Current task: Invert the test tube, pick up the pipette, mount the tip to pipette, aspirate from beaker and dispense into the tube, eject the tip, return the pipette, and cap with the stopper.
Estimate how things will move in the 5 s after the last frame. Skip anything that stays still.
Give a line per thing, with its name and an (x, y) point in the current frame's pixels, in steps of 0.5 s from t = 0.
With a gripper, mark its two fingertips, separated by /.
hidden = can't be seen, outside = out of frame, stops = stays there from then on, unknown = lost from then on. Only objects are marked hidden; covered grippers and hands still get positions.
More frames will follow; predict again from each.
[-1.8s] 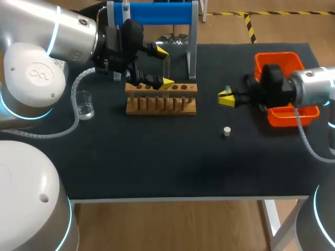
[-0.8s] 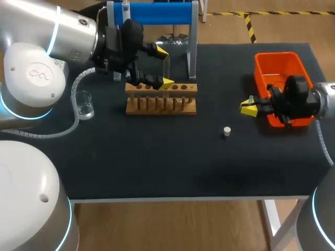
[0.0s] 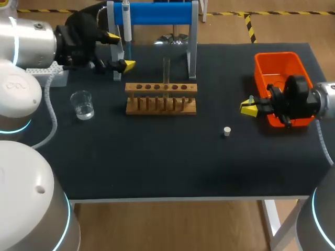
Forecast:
robot's left gripper: (120, 41)/(133, 62) (98, 31)/(118, 46) (100, 28)/(124, 38) (102, 22)/(129, 30) (107, 21)/(133, 25) (109, 20)/(136, 23) (115, 16)/(140, 20) (118, 14)/(136, 17) (119, 13)/(136, 15) (121, 13)/(133, 14) (121, 12)/(133, 14)

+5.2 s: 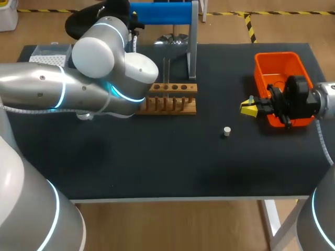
white and blue pipette: hidden hidden hidden hidden hidden hidden hidden (137, 20) (140, 24) (143, 21) (160, 28)
robot's left gripper: (121, 12)/(133, 13) (121, 11)/(132, 12) (121, 12)/(132, 13) (123, 12)/(131, 13) (123, 11)/(129, 11) (121, 3)/(128, 3) outside (140, 2)/(147, 4) (138, 8)/(144, 11) outside/(149, 4) (164, 6)/(168, 12)

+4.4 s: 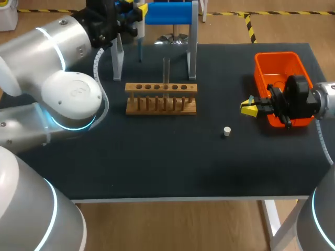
white and blue pipette: (139, 20) (156, 27) (165, 31) (172, 35) (177, 38) (175, 36) (172, 35) stops
translucent blue pipette tip: (250, 104) (250, 104) (250, 104) (250, 104) (250, 104) (250, 104) (250, 104) (250, 104) (250, 104) (235, 104) (213, 102)
robot's left gripper: (139, 1)/(146, 5) (158, 2)/(164, 8) (179, 22)/(181, 29) (185, 24)/(185, 31) (186, 23)/(185, 30) (183, 21)/(182, 28) (180, 20)/(179, 26) stops
robot's right gripper: (240, 109)/(239, 108) (240, 109)/(239, 108) (240, 109)/(239, 108) (240, 109)/(239, 108) (240, 109)/(239, 108) (240, 109)/(239, 108) (240, 109)/(239, 108) (240, 109)/(239, 108) (240, 109)/(239, 108) (228, 112)/(228, 111) (204, 108)/(203, 106)

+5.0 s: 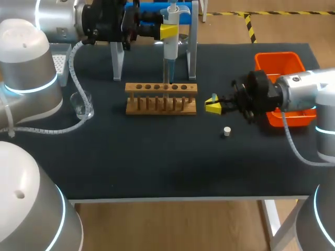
translucent blue pipette tip: (213, 102) (193, 101) (182, 99) (177, 98) (173, 97) (172, 95) (171, 93) (171, 92) stops
robot's right gripper: (204, 108)/(203, 106) (184, 106)/(184, 104) (173, 103)/(173, 102) (168, 103)/(167, 102) (164, 102)/(164, 101) (163, 100)/(163, 99) (162, 98)/(162, 97) (162, 98)/(162, 96) (162, 97)/(161, 95) stops

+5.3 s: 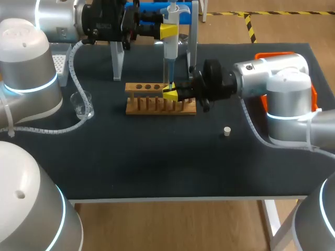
white and blue pipette: (171, 35) (171, 35) (171, 34) (171, 34) (171, 32) (171, 30) (171, 35) (171, 36) (171, 36) (155, 38) (107, 45)
translucent blue pipette tip: (170, 89) (171, 89) (171, 89) (171, 88) (170, 87) (170, 85) (170, 89) (170, 90) (170, 90) (153, 91) (112, 94)
robot's left gripper: (179, 20)/(178, 26) (179, 19)/(178, 26) (179, 19)/(178, 26) (179, 19)/(178, 25) (179, 17)/(178, 24) (179, 16)/(179, 22) (179, 20)/(178, 27) (179, 20)/(178, 27) (179, 20)/(178, 27) (168, 22)/(168, 28) (111, 28)/(112, 34)
robot's right gripper: (161, 95)/(161, 93) (162, 94)/(161, 93) (162, 94)/(162, 93) (162, 94)/(161, 92) (161, 92)/(161, 90) (161, 90)/(160, 88) (167, 104)/(162, 90) (186, 118)/(178, 96) (189, 119)/(181, 97) stops

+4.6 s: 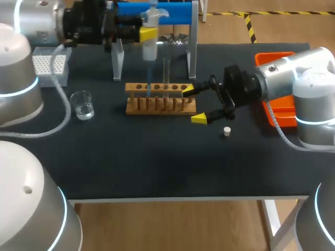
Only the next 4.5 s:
white and blue pipette: (151, 38) (97, 47) (67, 49) (65, 45) (66, 43) stops
translucent blue pipette tip: (149, 91) (103, 94) (79, 95) (77, 91) stops
robot's left gripper: (158, 23)/(158, 29) (100, 30)/(101, 37) (66, 35)/(67, 41) (66, 30)/(67, 36) (69, 29)/(70, 35) stops
robot's right gripper: (189, 119)/(181, 97) (189, 119)/(181, 97) (189, 119)/(181, 97) (189, 119)/(181, 97) (189, 119)/(181, 97) (189, 119)/(181, 97) (177, 122)/(172, 100) (145, 124)/(146, 101) (115, 124)/(120, 101) (103, 119)/(112, 97)

